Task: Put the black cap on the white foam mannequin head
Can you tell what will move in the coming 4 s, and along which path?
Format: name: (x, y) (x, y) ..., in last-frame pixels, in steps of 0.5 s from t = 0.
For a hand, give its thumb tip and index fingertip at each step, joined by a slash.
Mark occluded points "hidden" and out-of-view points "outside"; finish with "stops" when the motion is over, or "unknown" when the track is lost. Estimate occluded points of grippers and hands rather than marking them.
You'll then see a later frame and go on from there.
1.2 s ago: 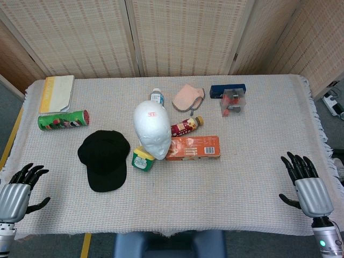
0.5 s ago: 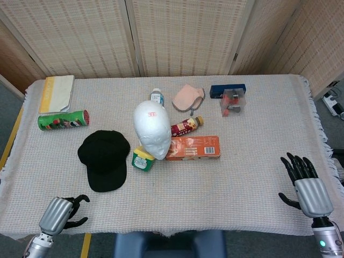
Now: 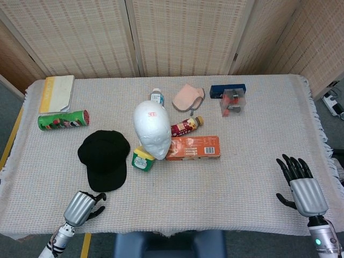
black baseball cap: (104, 160) (104, 160) (104, 159) (100, 151) (95, 134) (100, 105) (139, 108) (154, 132) (154, 133)
left robot hand: (104, 207)/(105, 199) (110, 196)/(112, 184) (106, 190)/(108, 178) (97, 179)/(96, 169) (87, 160)/(84, 153) (93, 132)/(90, 126) (131, 136)/(129, 131) (141, 164)/(144, 155) (123, 177)/(130, 152)
right robot hand: (277, 194)/(277, 159) (279, 192)/(280, 157) (279, 193)/(279, 158) (277, 196)/(276, 160) (276, 198)/(275, 162) (279, 197)/(279, 160) (284, 193)/(287, 156) (286, 194)/(290, 156) (284, 195)/(287, 158)

